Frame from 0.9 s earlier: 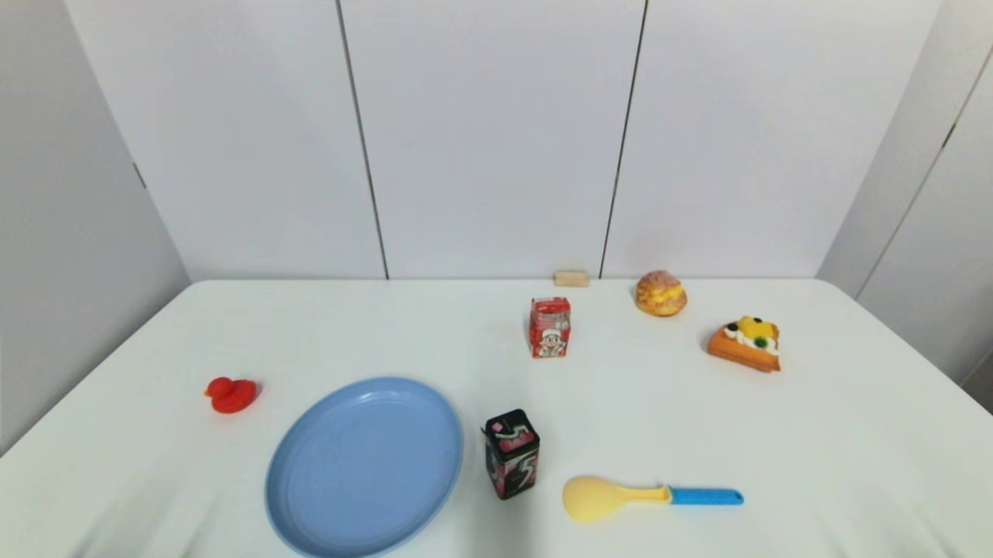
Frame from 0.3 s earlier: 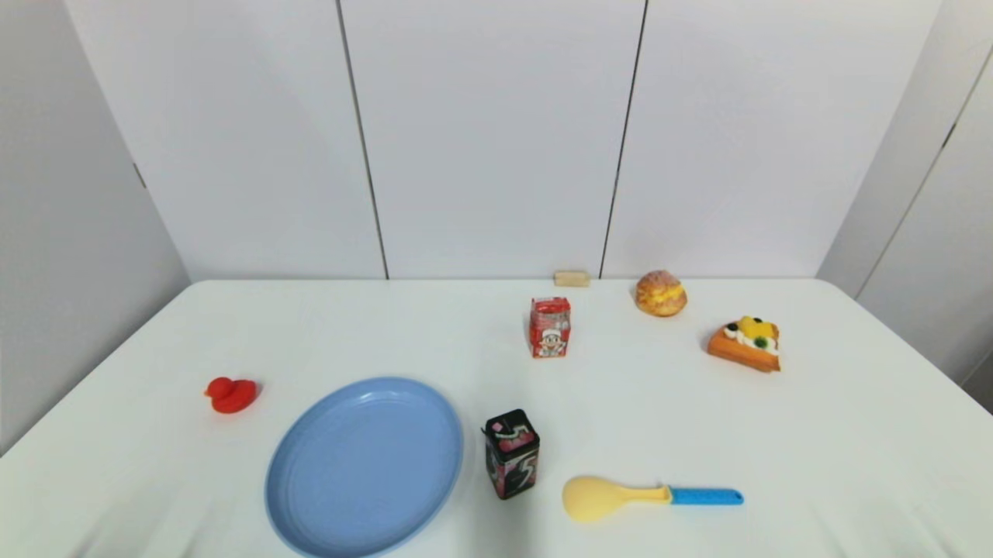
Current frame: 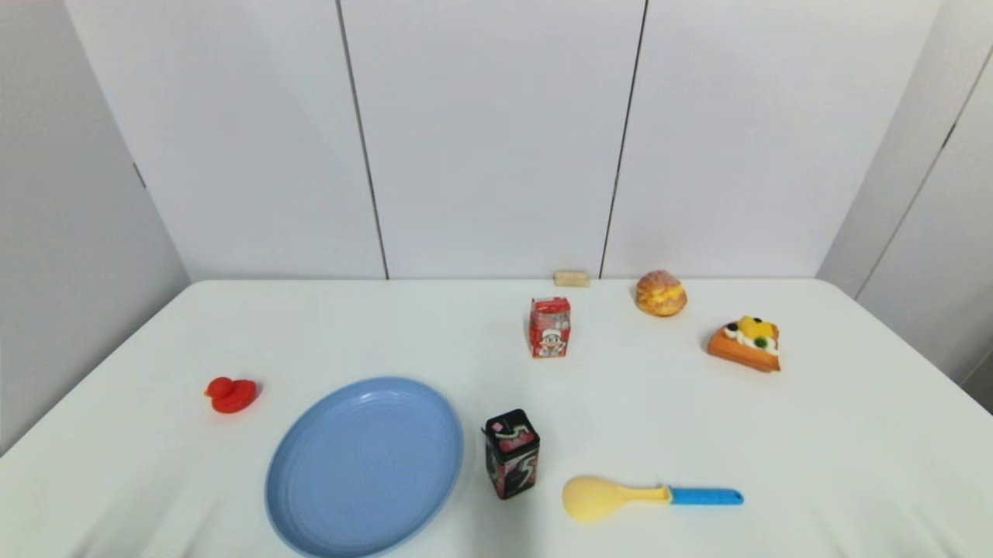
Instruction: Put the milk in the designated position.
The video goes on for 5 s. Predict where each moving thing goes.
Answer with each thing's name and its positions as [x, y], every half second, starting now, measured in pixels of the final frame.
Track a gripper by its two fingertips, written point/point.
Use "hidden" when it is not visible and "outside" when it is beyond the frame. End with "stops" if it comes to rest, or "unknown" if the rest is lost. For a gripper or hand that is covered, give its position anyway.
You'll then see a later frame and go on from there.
red milk carton: [549, 327] [549, 327] [549, 327] [549, 327] [549, 327] [549, 327] [549, 327] [548, 326] [543, 316] [468, 301] [347, 285]
black robot gripper: outside [38, 431]/[113, 451] [234, 219]/[305, 271] [466, 232]/[492, 293] [522, 254]/[541, 311] [538, 281]/[558, 334] [551, 291]/[573, 341] [554, 302]/[570, 331] [551, 295]/[565, 316] [471, 278]/[491, 298] [344, 262]/[373, 278]

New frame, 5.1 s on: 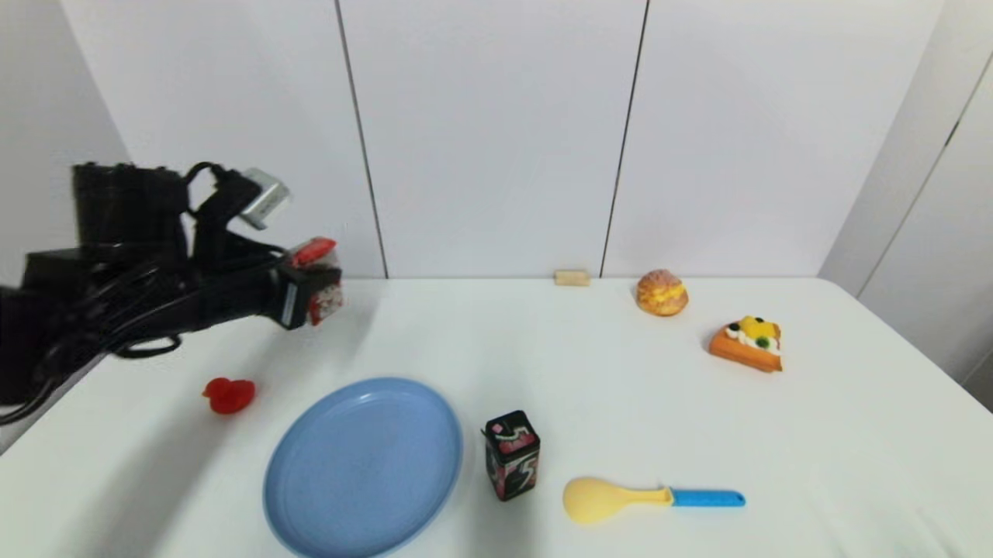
red milk carton: [315, 281] [168, 377] [180, 422] [206, 427] [222, 446] [225, 454] stops
black robot gripper: [310, 257]/[341, 273] [150, 352]/[203, 356] [163, 396]/[216, 399] [188, 401]/[238, 405] [216, 399]/[263, 406] [206, 379]/[270, 390] [148, 339]/[235, 351] [13, 356]/[131, 376] [0, 497]/[91, 507] outside outside

